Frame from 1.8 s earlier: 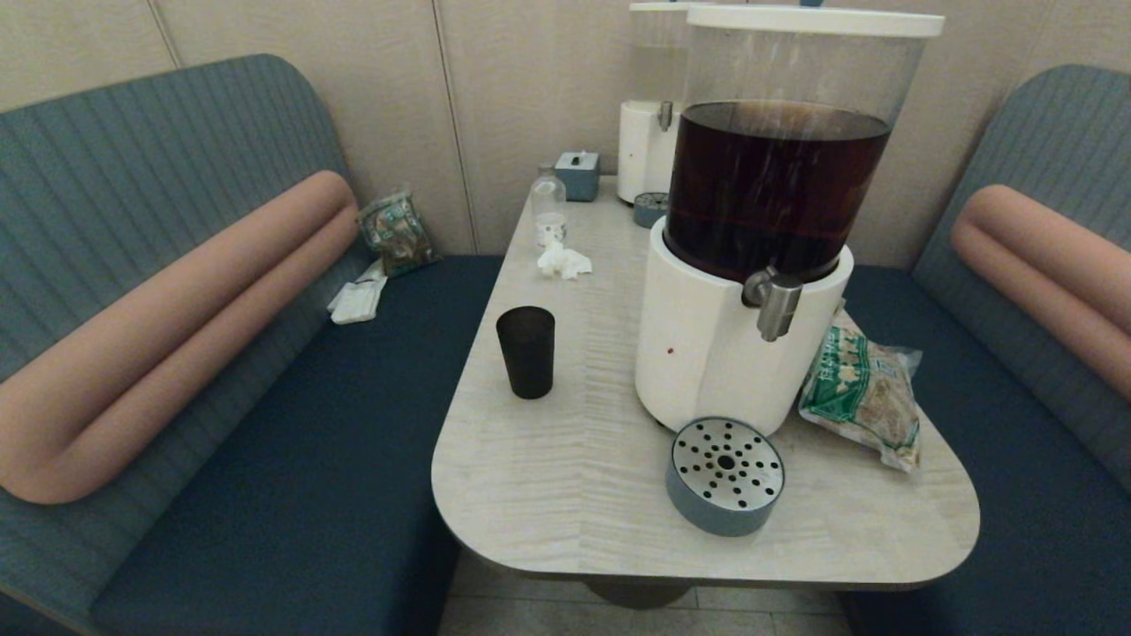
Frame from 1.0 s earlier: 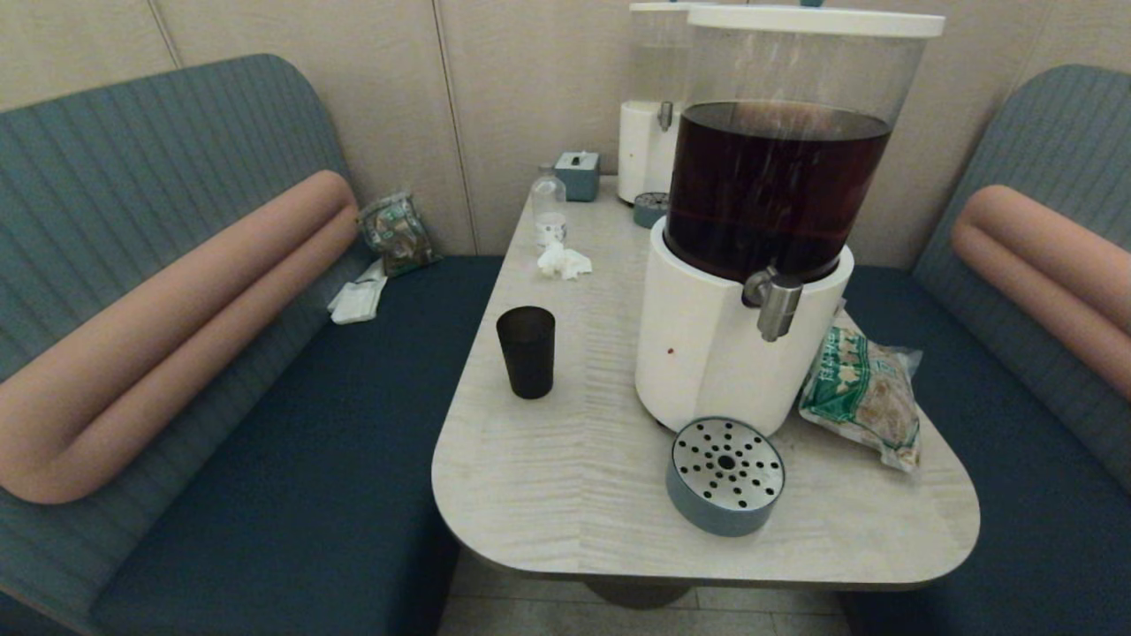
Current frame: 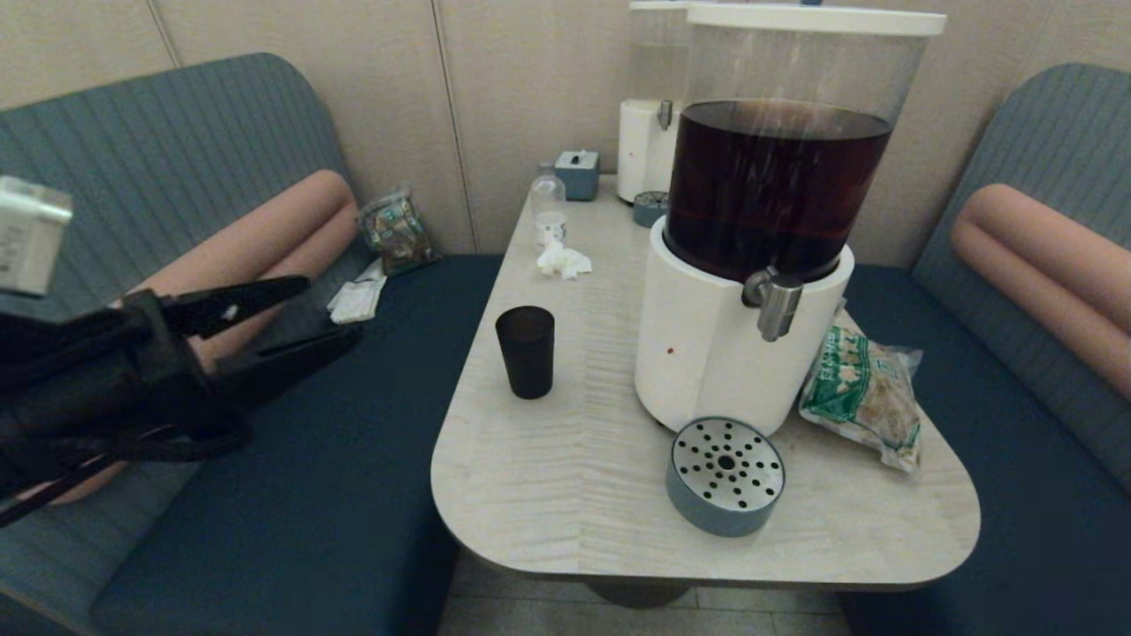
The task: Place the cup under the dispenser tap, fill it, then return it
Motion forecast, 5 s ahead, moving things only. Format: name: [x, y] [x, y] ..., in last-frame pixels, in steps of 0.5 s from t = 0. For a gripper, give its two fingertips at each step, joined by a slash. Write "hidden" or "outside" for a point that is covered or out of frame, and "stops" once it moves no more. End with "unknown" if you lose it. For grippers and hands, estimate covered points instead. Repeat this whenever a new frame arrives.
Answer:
black cup: [527, 352] [527, 352] [527, 352] [527, 352] [527, 352] [527, 352] [527, 352] [527, 351] [528, 348] [521, 333] [545, 319]
left gripper: [309, 281]/[364, 330] [329, 317]/[356, 373] [364, 349]/[371, 409] [436, 360]/[442, 413] [474, 342]/[487, 389] [502, 328]/[516, 375] [526, 322]/[544, 365] [545, 319]/[566, 354] [548, 323]/[562, 343] [542, 305]/[556, 326] [571, 288]/[587, 312]

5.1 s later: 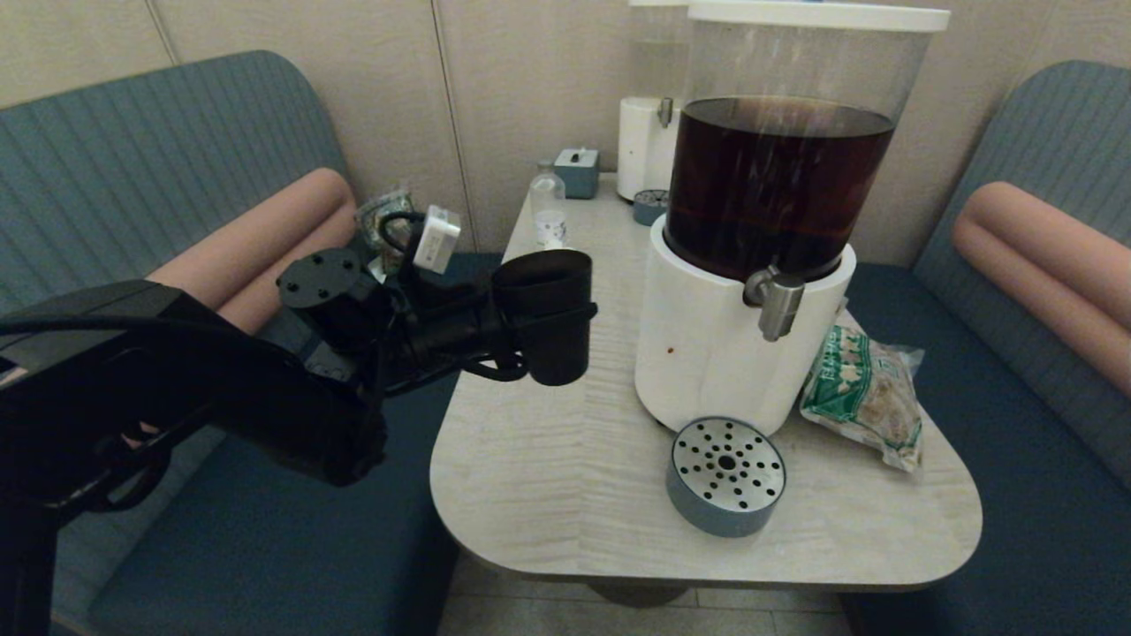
black cup: [553, 316] [653, 350] [690, 384] [723, 404] [729, 413] [728, 420] [725, 426] [728, 427] [733, 420] stops
left gripper: [581, 284]/[597, 309] [686, 315]/[706, 344] [724, 350]/[745, 381] [757, 369]/[778, 401] [762, 377]/[783, 409] [760, 381]/[781, 415] [756, 387]/[776, 420] [758, 389]/[774, 427] [747, 391]/[775, 443] [739, 394]/[777, 457] [728, 399]/[769, 461]

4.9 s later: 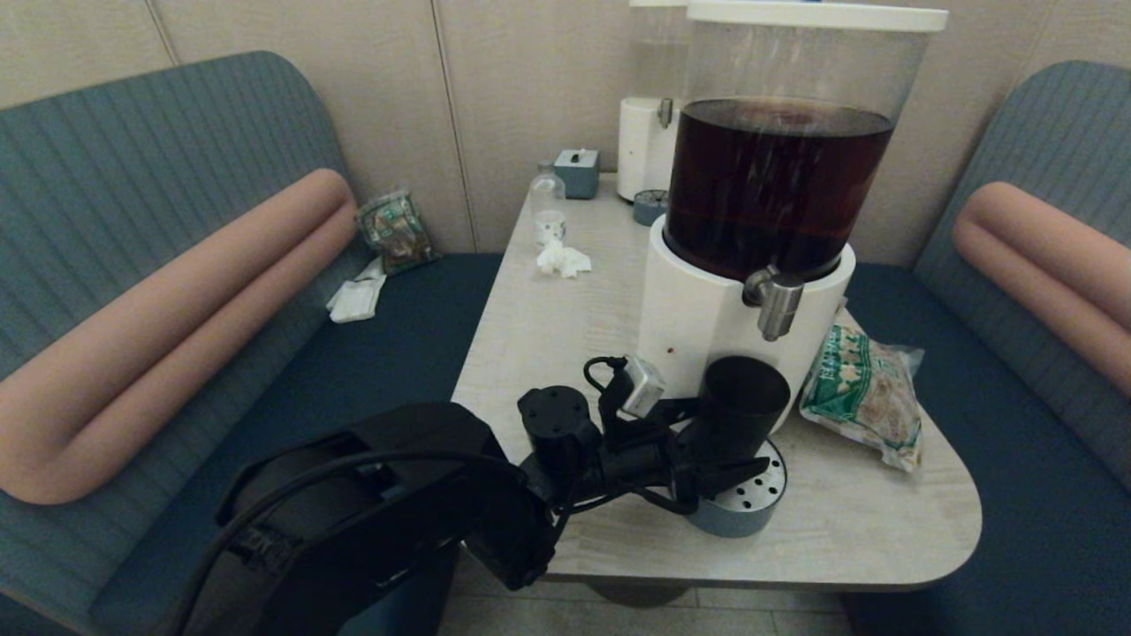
left gripper: [730, 401]/[771, 463] [716, 384]/[761, 450] [697, 391]/[748, 464] [675, 400]/[728, 475] [593, 345]/[653, 412] [285, 256]/[371, 288] [45, 245]/[127, 256] outside outside outside outside

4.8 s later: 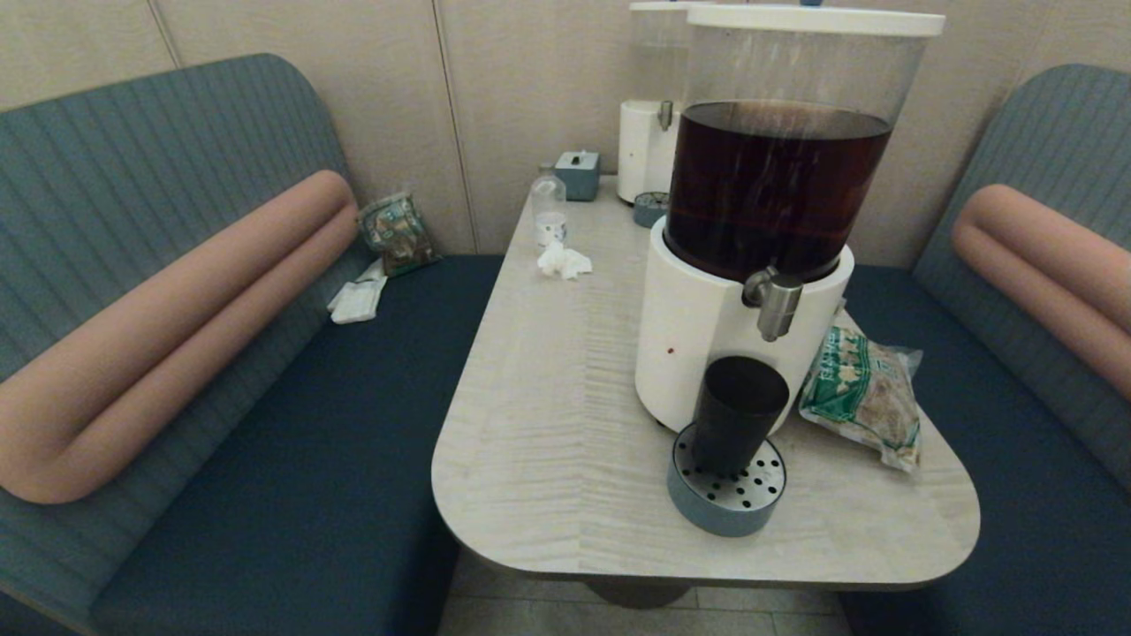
right gripper: outside outside outside outside outside outside [958, 458]/[957, 468] [924, 381]/[922, 391] [889, 304]/[887, 313] [852, 246]/[850, 255] [805, 263]/[803, 272]

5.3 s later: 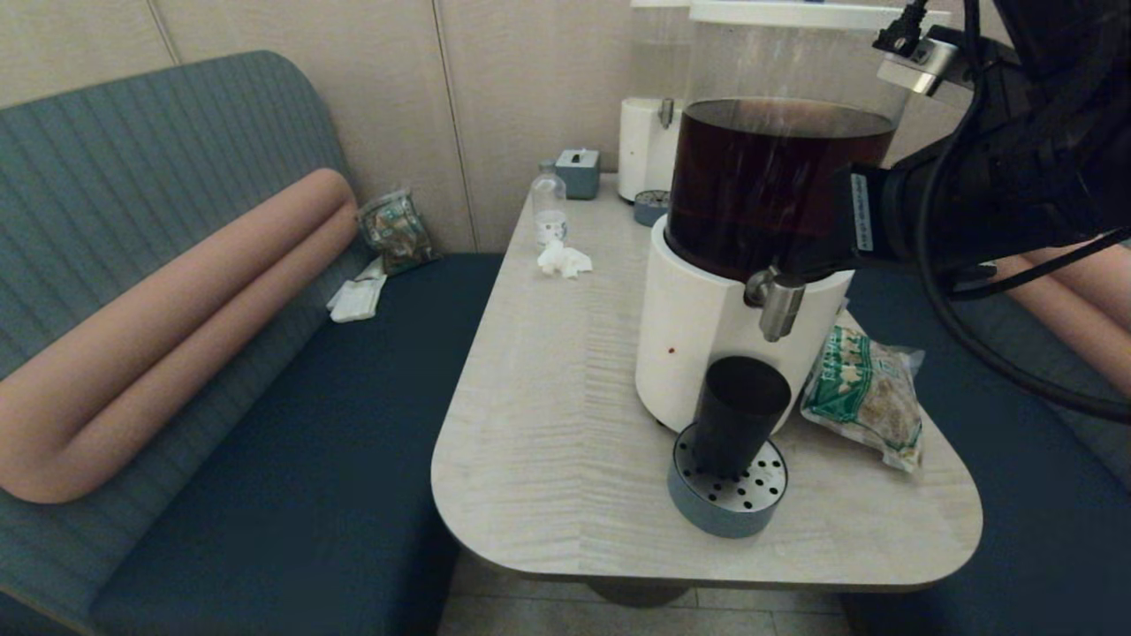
right gripper: [778, 270]/[776, 279] [776, 270]/[774, 279] [772, 266]/[770, 275] [764, 263]/[762, 272] [746, 256]/[744, 265] [739, 253]/[737, 262] [764, 225]/[762, 233] [792, 195]/[790, 203] [894, 231]/[892, 240] outside outside

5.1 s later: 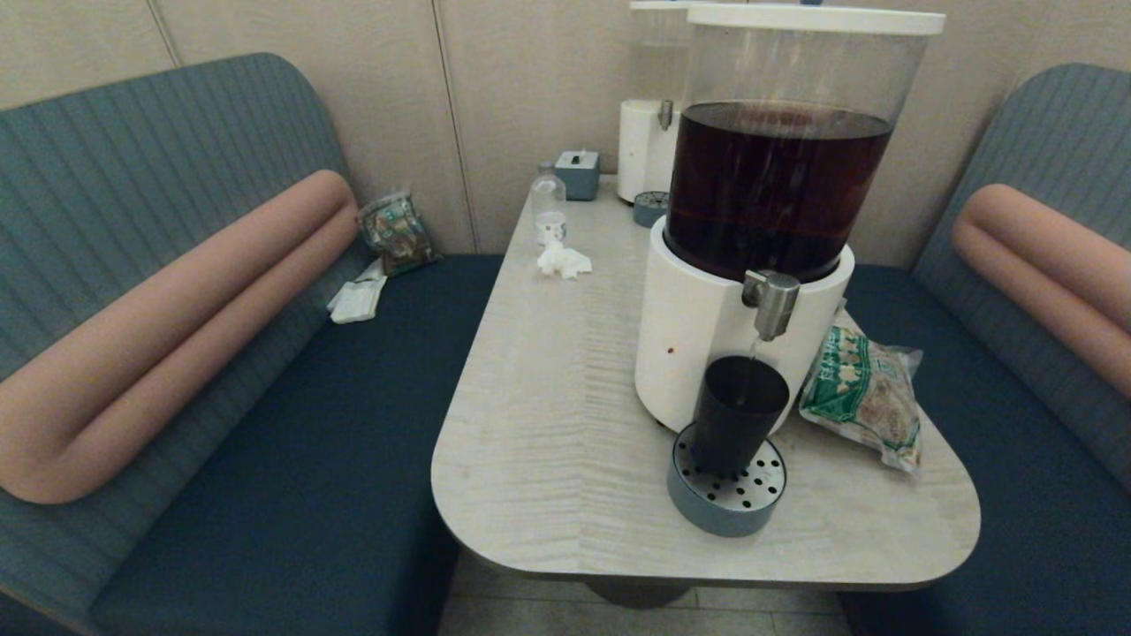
left gripper: outside outside outside outside outside [241, 49]/[254, 63] [450, 133]/[458, 145] [627, 207]/[632, 217] [677, 244]/[682, 253] [716, 269]/[721, 277] [730, 269]/[733, 277]

